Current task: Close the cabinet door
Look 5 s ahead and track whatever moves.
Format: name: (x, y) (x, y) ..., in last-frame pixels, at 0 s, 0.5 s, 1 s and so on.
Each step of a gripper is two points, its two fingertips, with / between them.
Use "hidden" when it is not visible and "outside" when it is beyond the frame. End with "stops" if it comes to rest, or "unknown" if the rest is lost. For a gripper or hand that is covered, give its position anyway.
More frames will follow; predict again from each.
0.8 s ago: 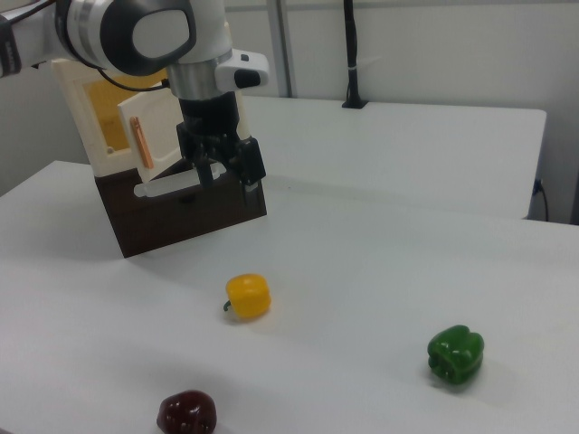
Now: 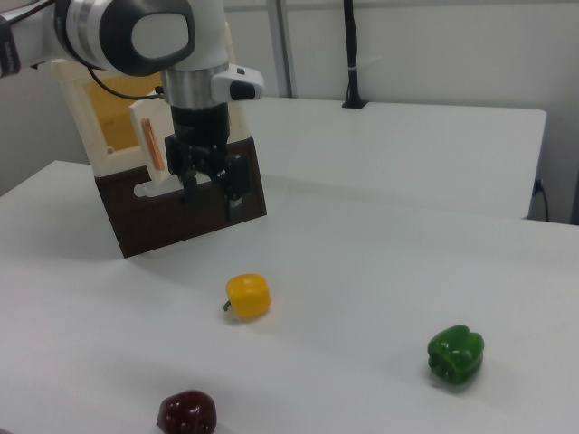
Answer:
cream cabinet door with orange handle: (183, 118) (185, 118) (187, 119) (189, 119) (191, 119) (183, 118) (173, 113) (165, 108) (163, 107) stops
gripper: (233, 219)/(196, 204) (210, 226)/(202, 223) (206, 226)/(206, 225) (230, 193)/(229, 193) (218, 148)/(217, 148) (196, 140)/(196, 140) (157, 136)/(157, 136) (130, 129)/(130, 129) (126, 133)/(125, 133) (127, 124)/(127, 124) (132, 143)/(131, 143)

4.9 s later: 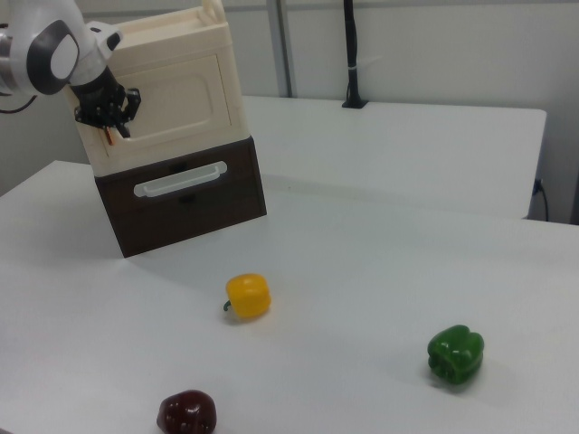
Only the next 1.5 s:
gripper: (128, 134)/(128, 134) (158, 175)/(158, 175) (203, 194)/(196, 192) (226, 205)/(190, 190)

